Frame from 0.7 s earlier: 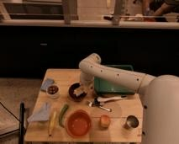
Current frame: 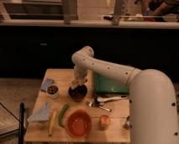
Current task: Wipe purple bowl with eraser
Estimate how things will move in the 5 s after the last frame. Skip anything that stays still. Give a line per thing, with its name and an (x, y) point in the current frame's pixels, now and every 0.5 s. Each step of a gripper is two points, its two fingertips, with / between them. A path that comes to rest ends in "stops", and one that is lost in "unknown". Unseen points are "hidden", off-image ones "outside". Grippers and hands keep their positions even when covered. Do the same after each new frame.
whiteboard eraser: (75, 85) (72, 90) (73, 92) (79, 91) (79, 88) (76, 86) (72, 88) (74, 92) (81, 93) (81, 89) (77, 85)
robot's right gripper: (79, 83)/(79, 82) (74, 85)/(73, 85) (76, 90)/(76, 90) (84, 90)/(84, 89) (85, 85)/(84, 85) (80, 83)/(80, 83) (75, 85)/(74, 84) (78, 91)/(77, 90) (87, 92)/(87, 91) (87, 87)/(86, 86) (82, 83)/(81, 83)

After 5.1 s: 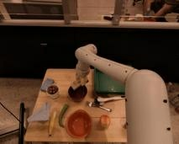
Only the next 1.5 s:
whiteboard eraser: (76, 85) (71, 88) (70, 94) (78, 95)
robot's right gripper: (80, 83)/(80, 82) (76, 85)/(75, 85) (74, 91)/(73, 90) (83, 93)/(82, 92)

